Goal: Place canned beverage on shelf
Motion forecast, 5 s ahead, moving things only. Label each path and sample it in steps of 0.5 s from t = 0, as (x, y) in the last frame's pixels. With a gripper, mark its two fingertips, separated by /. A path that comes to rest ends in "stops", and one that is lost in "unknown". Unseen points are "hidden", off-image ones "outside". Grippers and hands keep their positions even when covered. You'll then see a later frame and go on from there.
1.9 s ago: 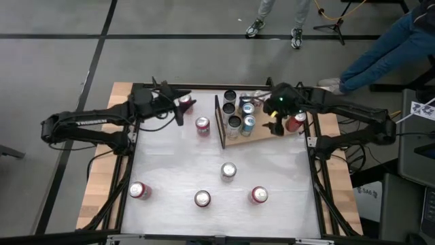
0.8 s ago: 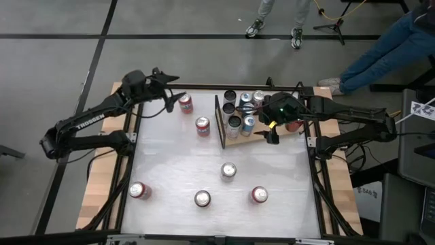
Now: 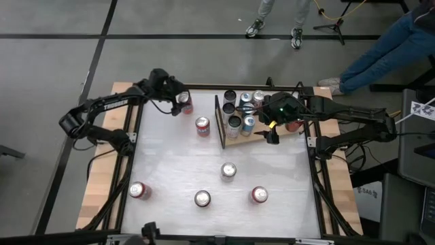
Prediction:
red soda can: (186, 103) (186, 103) (185, 103) (186, 104) (186, 104) (190, 108) (192, 111) (192, 112) (192, 114) (192, 118) (191, 127)
robot's left gripper: (188, 91)/(191, 104) (187, 93)/(190, 105) (183, 94)/(186, 107) (184, 95)/(187, 108) (184, 97)/(187, 108) (187, 101)/(190, 111) (189, 104)/(192, 114) (190, 107)/(194, 117) (189, 106)/(193, 116) (188, 110)/(192, 120) (188, 117)/(191, 128)

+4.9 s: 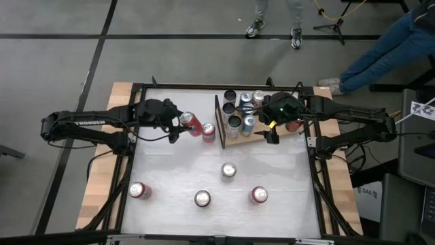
red soda can: (191, 125) (192, 136) (194, 152) (198, 158) (200, 162) stops
robot's left gripper: (187, 115)/(191, 126) (189, 127)/(191, 139) (191, 142)/(193, 154) (195, 152)/(198, 163) (197, 154)/(200, 166) (197, 154)/(200, 167) (197, 154)/(200, 168) (197, 153)/(200, 169) stops

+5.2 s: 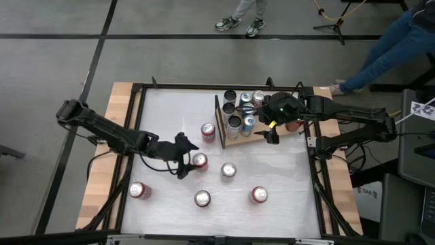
red soda can: (200, 162) (200, 162) (200, 162) (204, 164) (209, 166) stops
robot's left gripper: (199, 149)/(202, 166) (191, 144)/(192, 162) (184, 142)/(189, 157) (191, 148)/(196, 164) (197, 153)/(202, 168) (198, 154)/(202, 170) (195, 152)/(199, 168) (197, 152)/(202, 168) stops
robot's right gripper: (254, 133)/(254, 116) (254, 136)/(253, 119) (248, 133)/(246, 115) (243, 129)/(242, 112) (236, 134)/(235, 117) (231, 143)/(229, 126) (229, 155)/(225, 136) (223, 158)/(220, 140) (218, 162)/(215, 144) (214, 170)/(212, 152) (209, 169)/(210, 151)

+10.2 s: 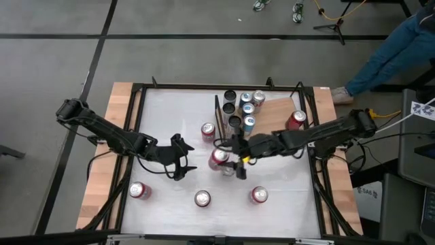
red soda can: (218, 159) (246, 144) (265, 131) (273, 116) (273, 115) (274, 110) (274, 106) (273, 103) stops
robot's right gripper: (218, 163)/(218, 148) (246, 149)/(246, 133) (264, 132)/(267, 118) (270, 118)/(274, 105) (271, 116)/(276, 105) (271, 110)/(277, 100) (270, 106)/(275, 96) (272, 104)/(277, 94) (268, 102)/(273, 92) stops

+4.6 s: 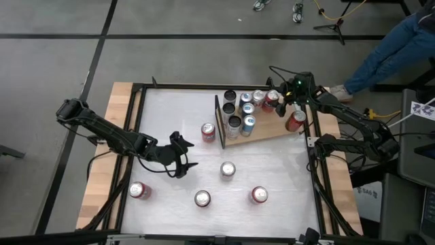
robot's left gripper: (194, 146)/(198, 163) (194, 146)/(198, 163) (194, 146)/(198, 163) (194, 146)/(198, 163) (194, 146)/(198, 163) (195, 147)/(198, 164) (202, 152)/(203, 170) (203, 150)/(204, 168) (204, 131)/(208, 148) (201, 124)/(206, 140) (201, 124)/(206, 141)
robot's right gripper: (268, 102)/(274, 91) (269, 102)/(275, 90) (269, 102)/(275, 90) (275, 102)/(281, 90) (280, 106)/(286, 94) (281, 115)/(283, 101) (280, 120)/(280, 106) (271, 132)/(269, 116) (260, 146)/(258, 130) (253, 161)/(248, 144) (248, 175)/(241, 157)

